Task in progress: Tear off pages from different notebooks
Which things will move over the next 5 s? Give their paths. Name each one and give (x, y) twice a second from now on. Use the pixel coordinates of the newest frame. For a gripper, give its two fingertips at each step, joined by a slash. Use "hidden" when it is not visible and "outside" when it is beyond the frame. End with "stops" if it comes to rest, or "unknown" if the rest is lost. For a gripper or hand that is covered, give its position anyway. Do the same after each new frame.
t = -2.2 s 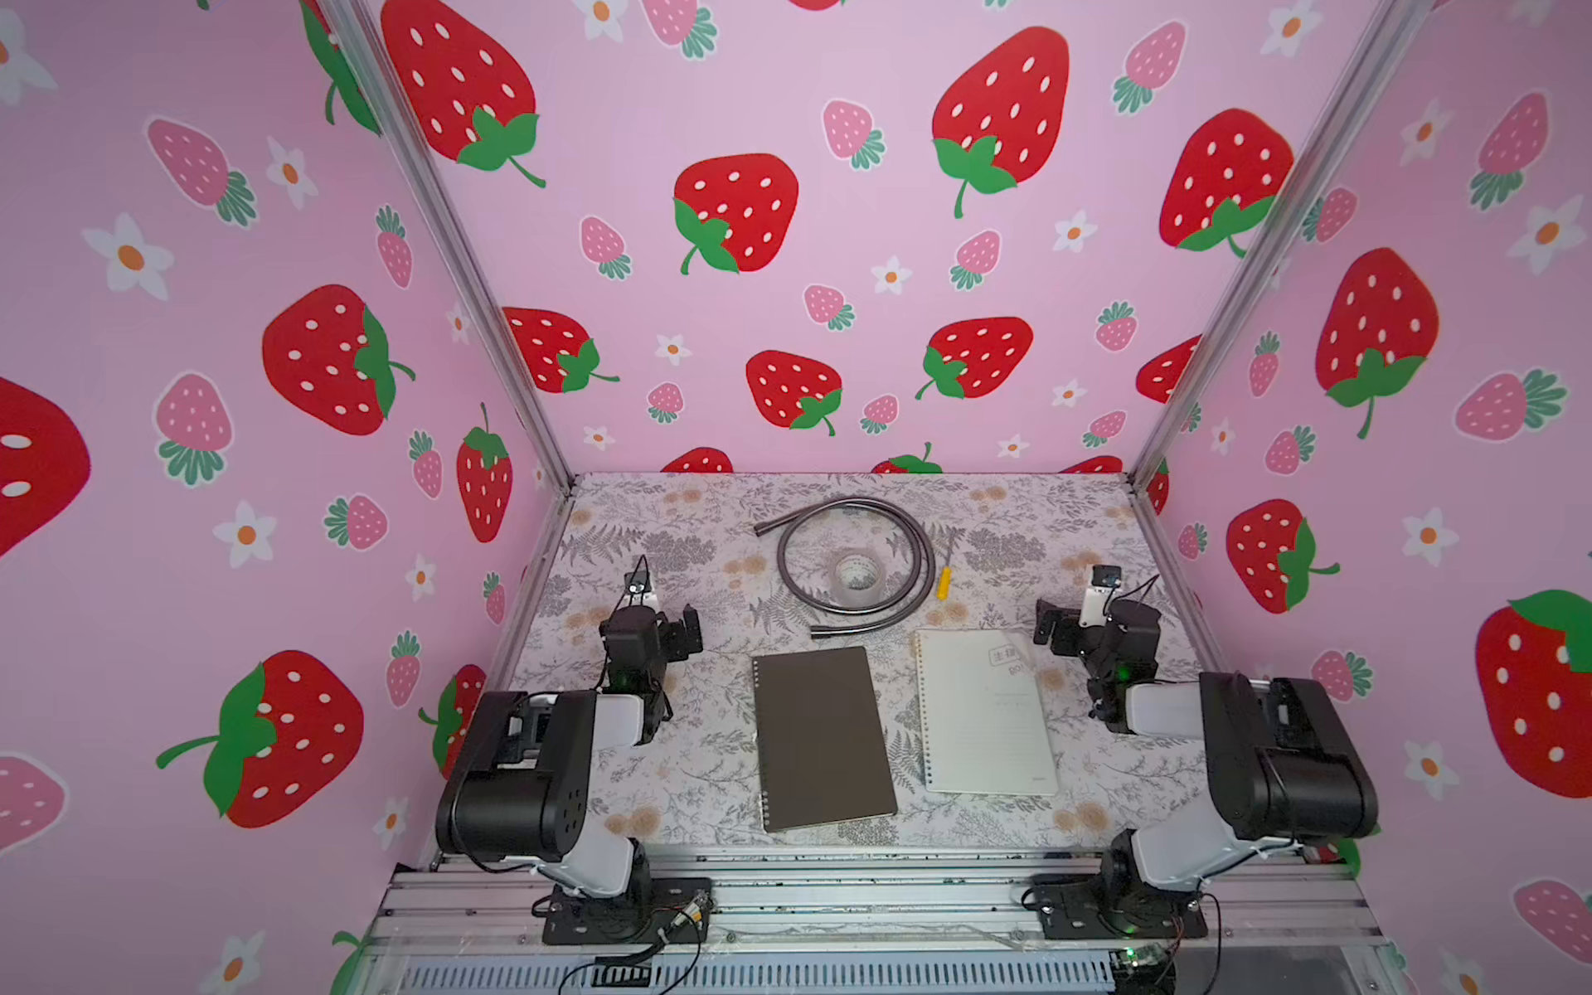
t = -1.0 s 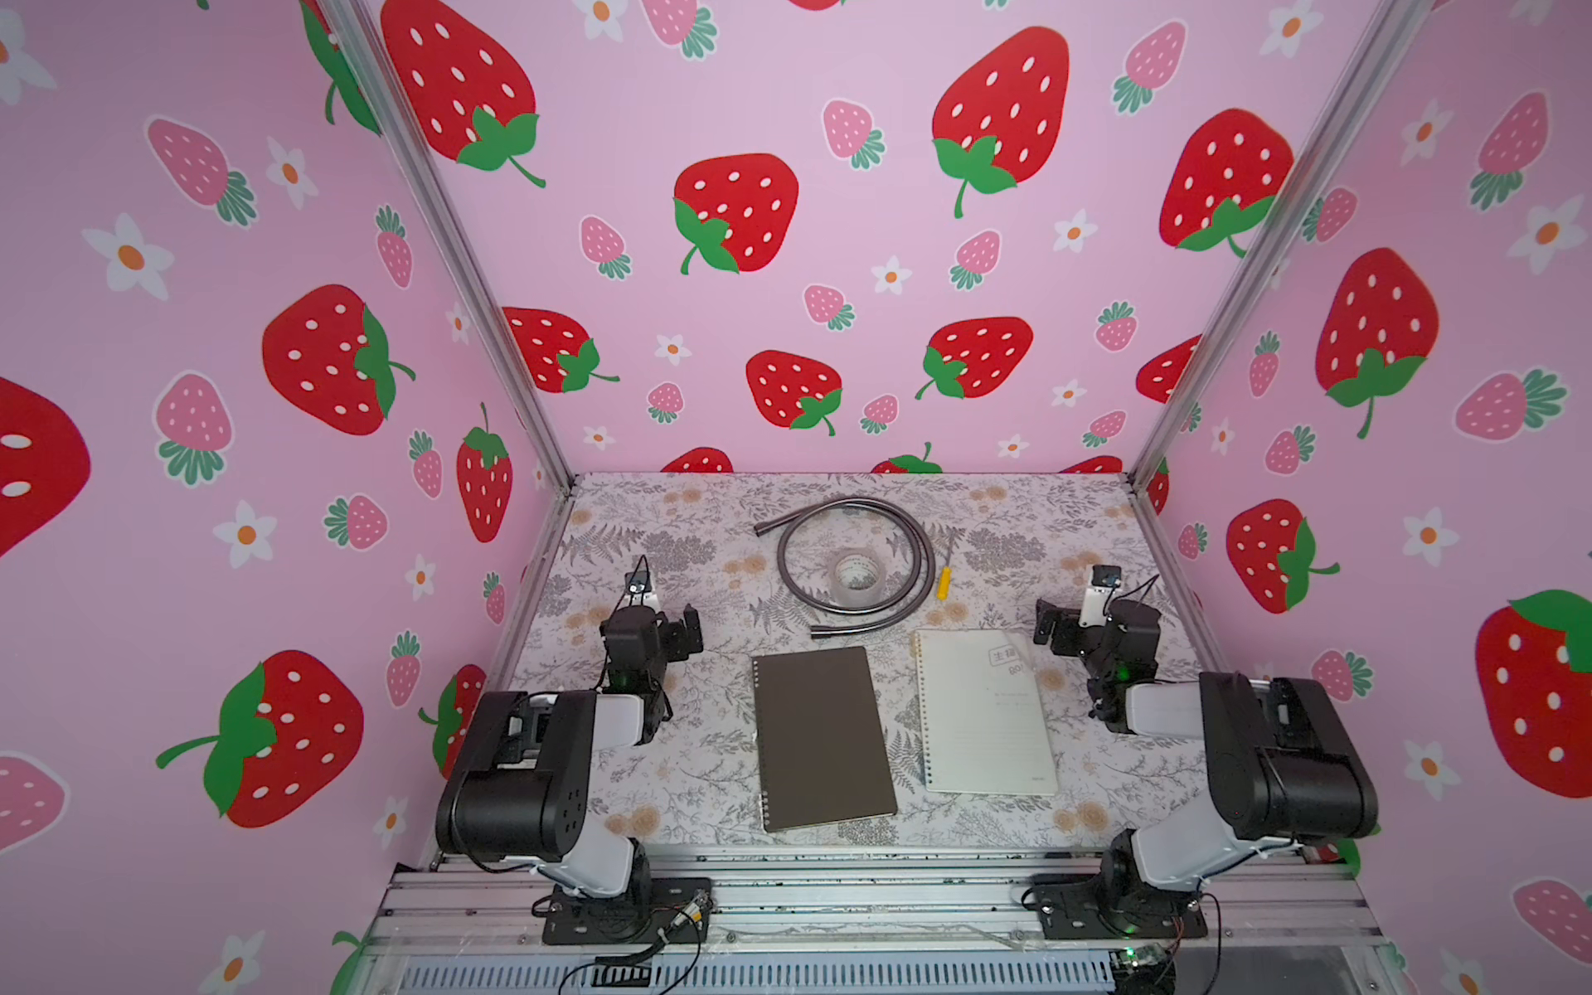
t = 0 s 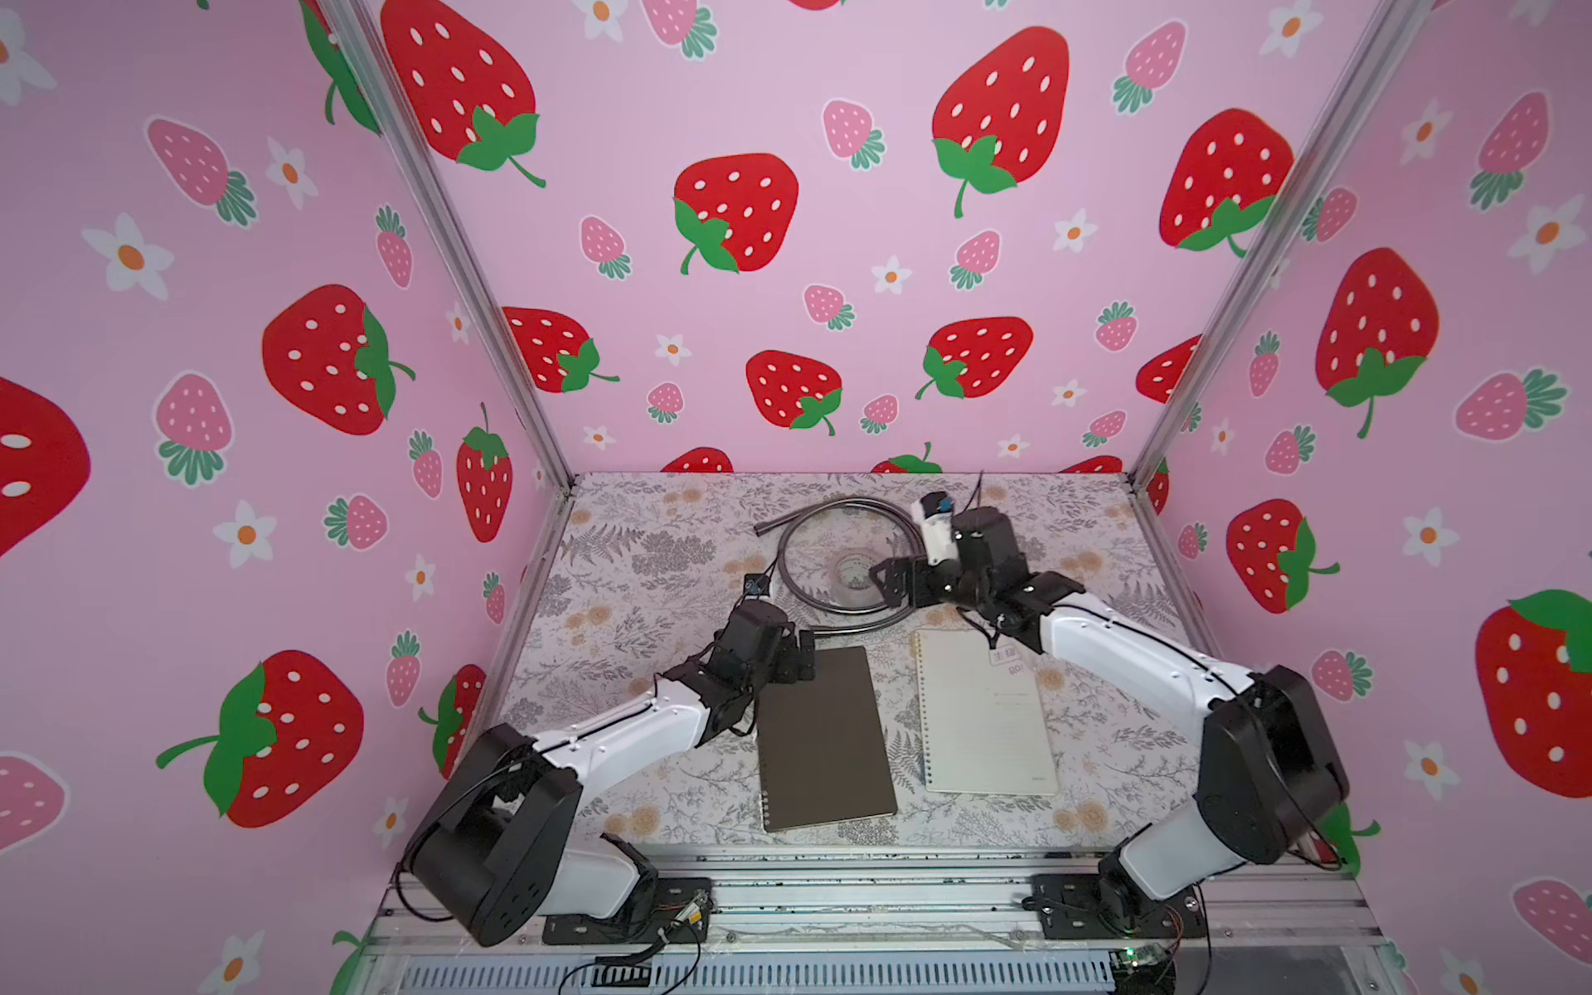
dark brown spiral notebook: (821, 736) (821, 736) (822, 730) (819, 713) (813, 700) (811, 696) (805, 698) (787, 707) (764, 721) (757, 725) (749, 730)
robot's left gripper: (749, 637)/(808, 637) (741, 689)/(800, 681) (754, 719)/(810, 712) (756, 704)/(813, 701) (753, 614)/(813, 608) (742, 572)/(801, 561) (737, 623)/(794, 613) (720, 629)/(775, 613) stops
robot's right gripper: (879, 569)/(926, 563) (859, 697)/(891, 692) (837, 690)/(866, 688) (808, 637)/(834, 637) (824, 626)/(849, 629) (847, 636)/(871, 637) (833, 673)/(859, 668) (813, 678)/(833, 674) (795, 675)/(806, 674) (781, 672)/(787, 672) (787, 684)/(794, 685)

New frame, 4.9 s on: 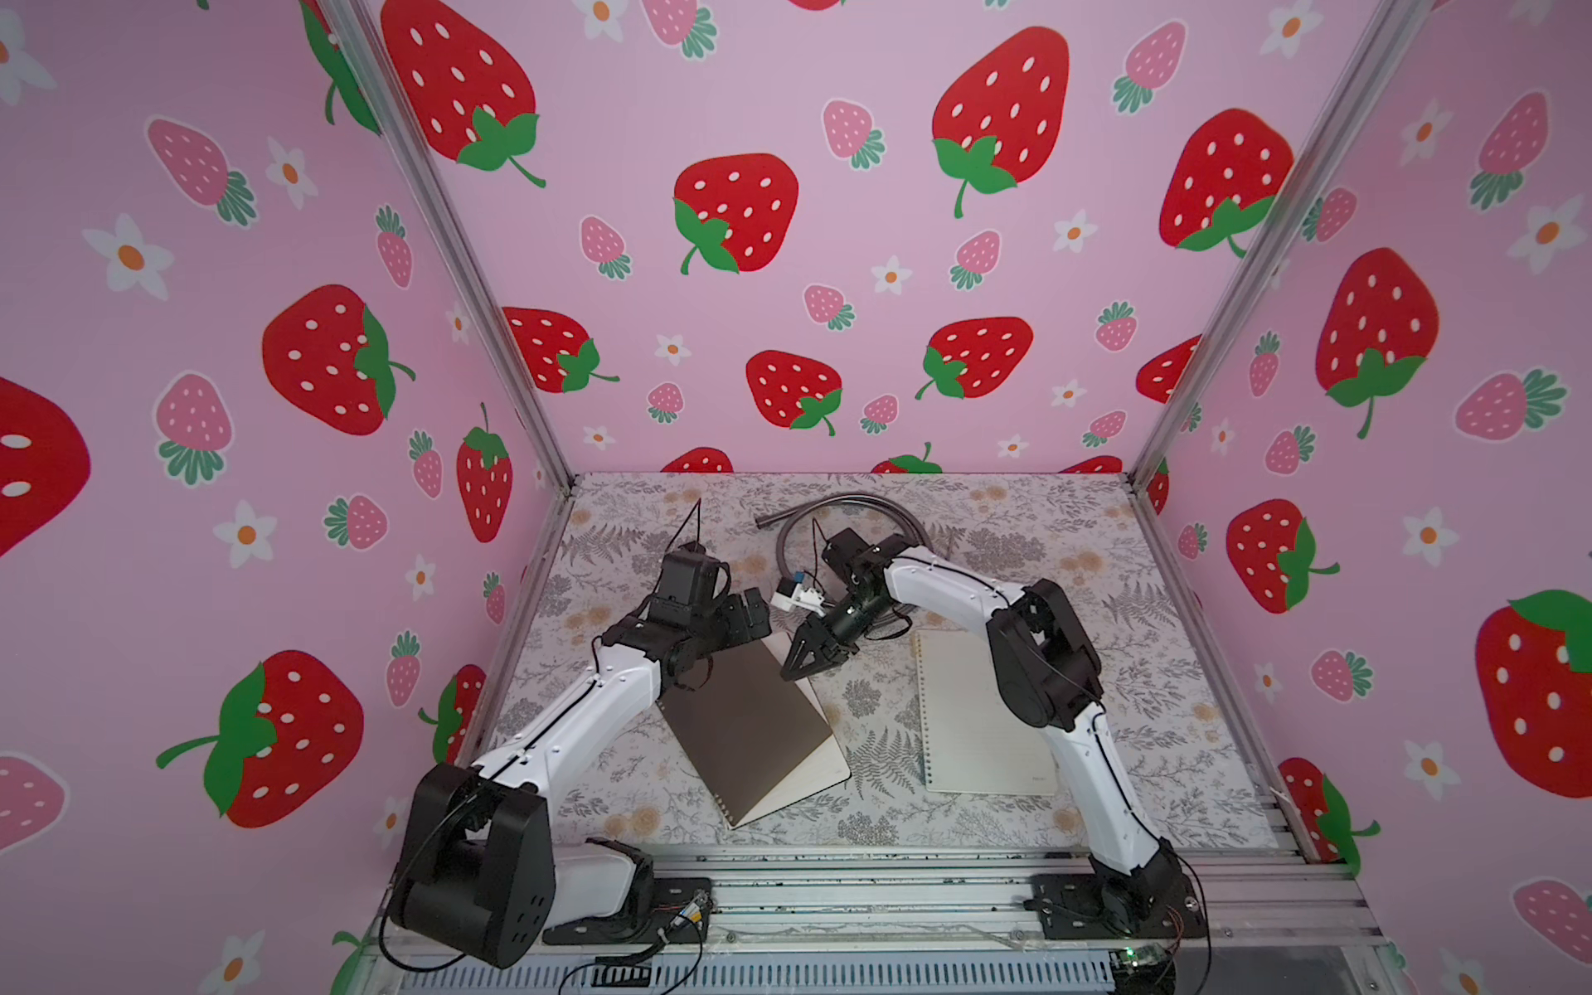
dark brown spiral notebook: (751, 729) (741, 736) (738, 740) (733, 743) (734, 744) (738, 744) (739, 744) (740, 744) (747, 741) (767, 726) (788, 710)
robot's left gripper: (710, 626)/(766, 608) (717, 624)/(773, 608) (708, 630)/(766, 614) (707, 630)/(761, 614) (692, 649)/(732, 635) (708, 687)/(716, 685) (654, 713)/(701, 699) (663, 769)/(722, 750) (691, 773)/(740, 755) (708, 764)/(752, 745) (726, 752)/(767, 732)
robot's right gripper: (784, 679)/(791, 680) (783, 696)/(790, 698) (772, 685)/(777, 688) (764, 689)/(769, 693) (780, 710)/(786, 712) (790, 717)/(797, 718) (792, 716)/(798, 716) (795, 716)/(800, 716) (796, 716)/(802, 717) (799, 700)/(812, 697) (822, 673)/(839, 667)

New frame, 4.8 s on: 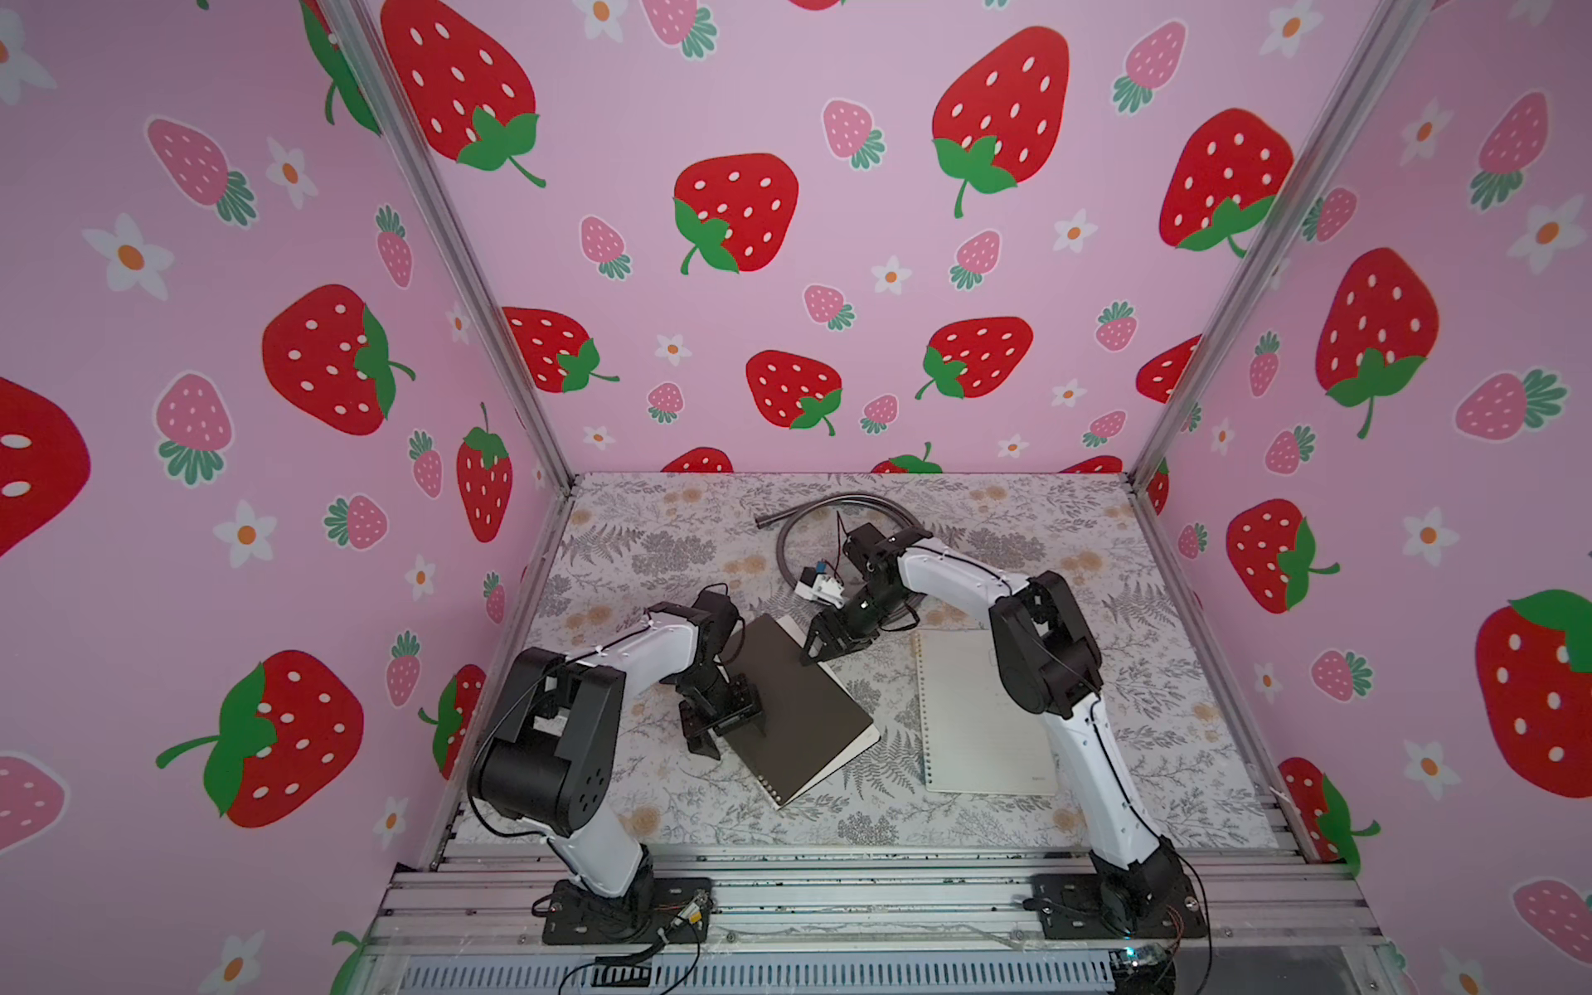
dark brown spiral notebook: (784, 711) (793, 709) (801, 706) (811, 701) (816, 696) (818, 699) (818, 696) (818, 694) (818, 692) (810, 683) (800, 695)
robot's left gripper: (722, 756)/(764, 735) (733, 747)/(772, 726) (740, 747)/(778, 725) (761, 740)/(796, 715) (767, 736)/(801, 710) (768, 736)/(801, 710) (768, 736)/(801, 710) (768, 736)/(801, 710) (768, 735)/(801, 710) (766, 722)/(800, 699) (755, 605)/(786, 579)
robot's right gripper: (815, 672)/(831, 668) (823, 681)/(839, 675) (813, 692)/(828, 688) (827, 680)/(844, 679) (874, 678)/(895, 677) (860, 690)/(878, 692) (846, 682)/(861, 684) (838, 672)/(856, 671) (839, 685)/(857, 679) (844, 681)/(844, 681) (843, 683)/(843, 683)

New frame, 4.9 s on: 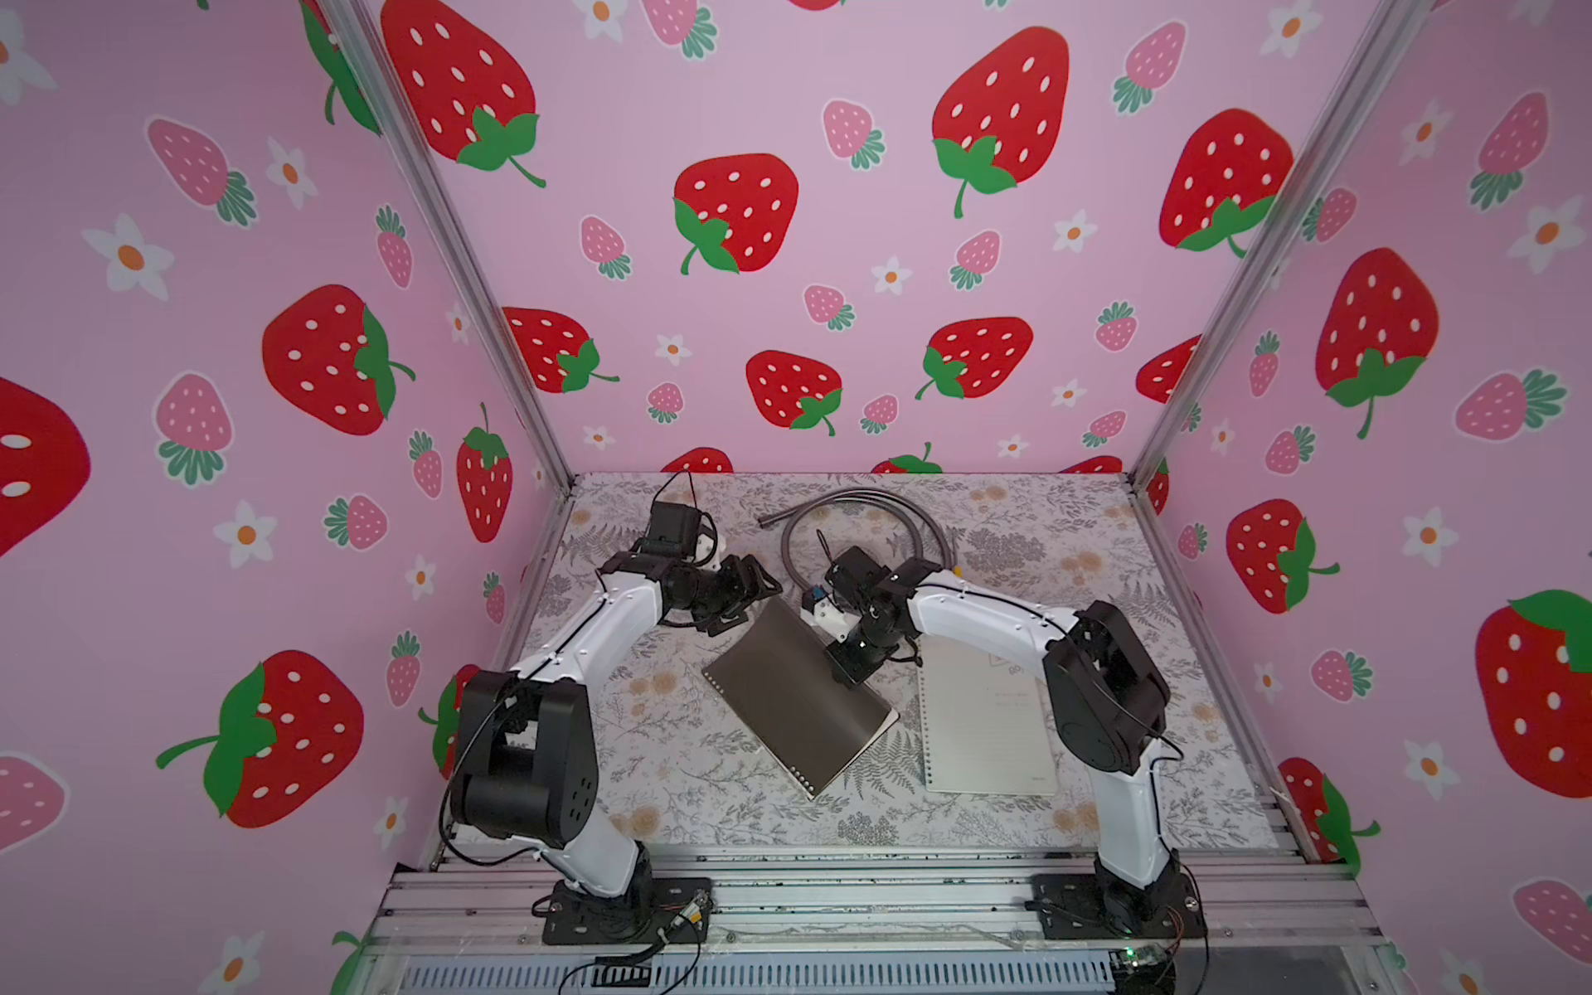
robot's left gripper: (749, 616)/(781, 590) (762, 616)/(796, 592) (778, 612)/(798, 603) (779, 620)/(800, 612) (778, 620)/(803, 611) (781, 609)/(806, 600) (784, 606)/(808, 597) (796, 611)/(802, 609) stops
robot's right gripper: (843, 681)/(843, 681) (841, 681)/(841, 681) (841, 676)/(841, 676) (840, 676)/(840, 676) (841, 677)/(841, 677) (841, 675)/(841, 675) (839, 677)/(839, 677) (837, 678)/(837, 678) (835, 679)/(840, 675) (851, 625)/(895, 605) (823, 636)/(857, 625)

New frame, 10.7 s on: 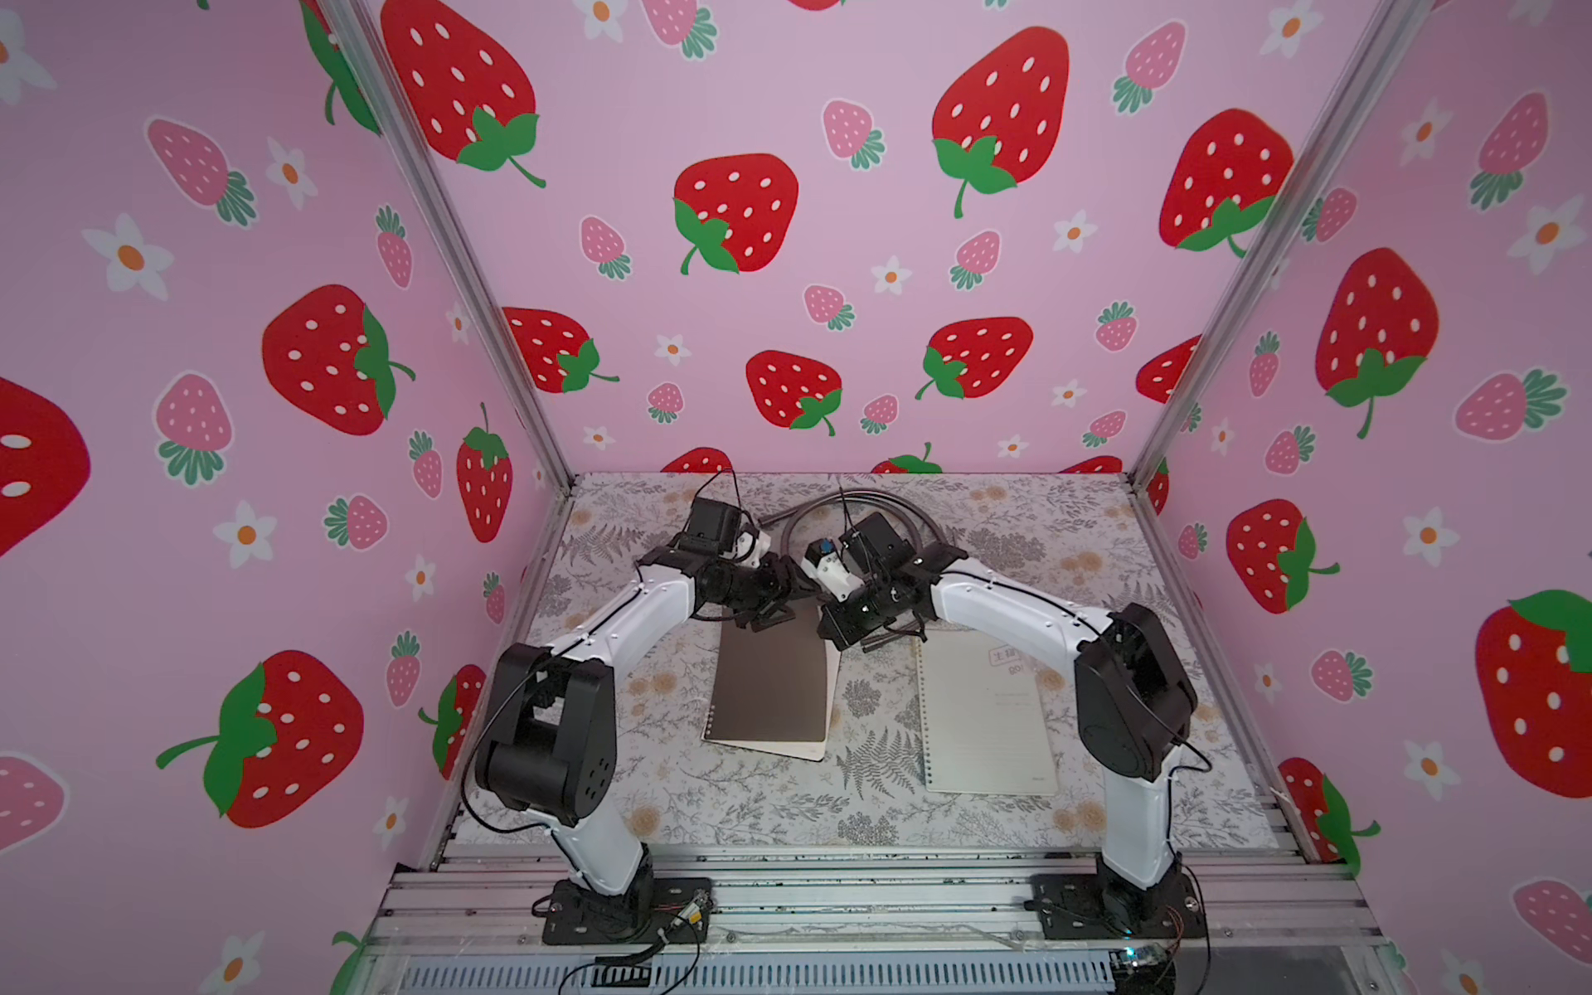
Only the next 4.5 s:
robot's left gripper: (797, 612)/(821, 589) (804, 613)/(825, 596) (807, 625)/(823, 615) (805, 622)/(821, 614) (785, 629)/(812, 613) (763, 631)/(793, 612) (748, 659)/(779, 643) stops
robot's right gripper: (817, 637)/(817, 637) (817, 636)/(817, 636) (811, 639)/(811, 639) (819, 632)/(819, 632) (808, 636)/(808, 636) (812, 667)/(826, 657) (833, 698)/(855, 691) (831, 704)/(851, 701) (825, 704)/(842, 703) (807, 676)/(820, 676)

